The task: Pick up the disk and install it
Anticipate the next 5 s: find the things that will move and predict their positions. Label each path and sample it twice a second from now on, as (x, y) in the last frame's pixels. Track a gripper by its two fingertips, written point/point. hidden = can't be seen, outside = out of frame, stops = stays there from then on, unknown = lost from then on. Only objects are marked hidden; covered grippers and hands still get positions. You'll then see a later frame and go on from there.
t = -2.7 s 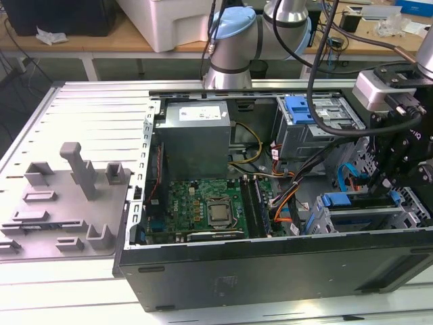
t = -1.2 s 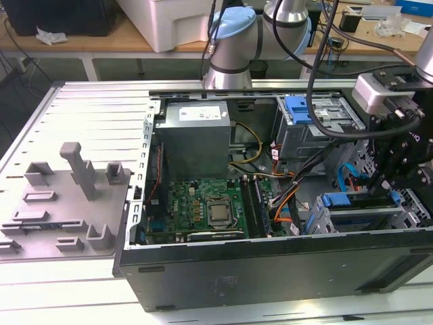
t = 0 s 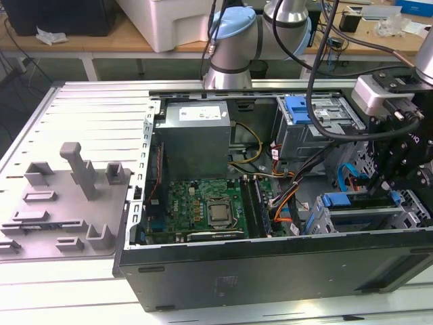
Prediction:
gripper: (376, 188)/(378, 192) (376, 188)/(378, 192) (376, 189)/(378, 192) (376, 189)/(378, 193) (376, 189)/(378, 193) (376, 189)/(378, 193) (376, 189)/(378, 193) (376, 189)/(378, 193) (373, 184)/(382, 198) (372, 180)/(384, 198) (372, 176)/(384, 193)

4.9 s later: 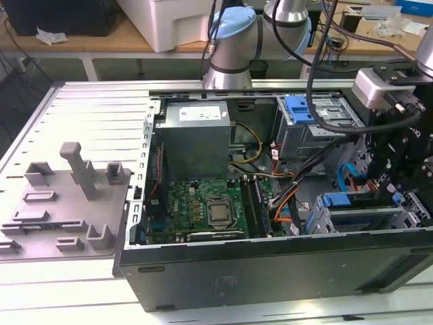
gripper: (372, 177)/(384, 194) (371, 172)/(382, 189) (369, 167)/(381, 184) (367, 163)/(378, 179) (367, 163)/(378, 179) (367, 163)/(378, 179) (367, 163)/(378, 179) (367, 162)/(378, 178) (367, 163)/(378, 179) (369, 163)/(380, 178) (365, 166)/(378, 182)

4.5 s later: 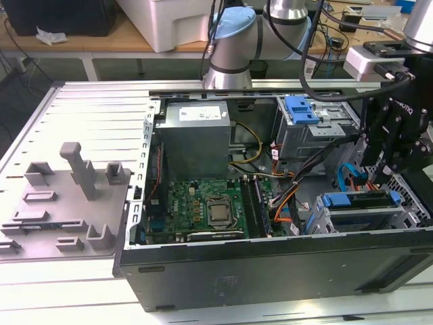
gripper: (369, 163)/(380, 178) (365, 166)/(378, 182) (360, 167)/(372, 182) (360, 167)/(373, 182) (361, 167)/(373, 183) (362, 169)/(371, 181) (363, 171)/(369, 180) (362, 172)/(368, 180) (361, 173)/(367, 181) stops

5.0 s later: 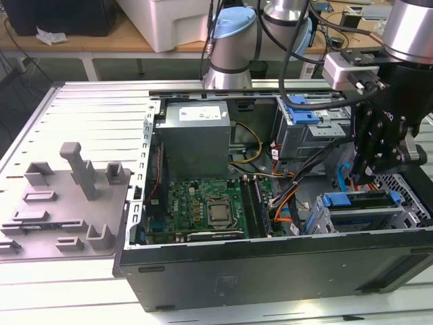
gripper: (359, 171)/(365, 180) (361, 175)/(364, 180) (363, 178)/(365, 181) (364, 179)/(366, 183) (367, 180)/(369, 183) (368, 180)/(370, 184) (368, 181)/(369, 184) stops

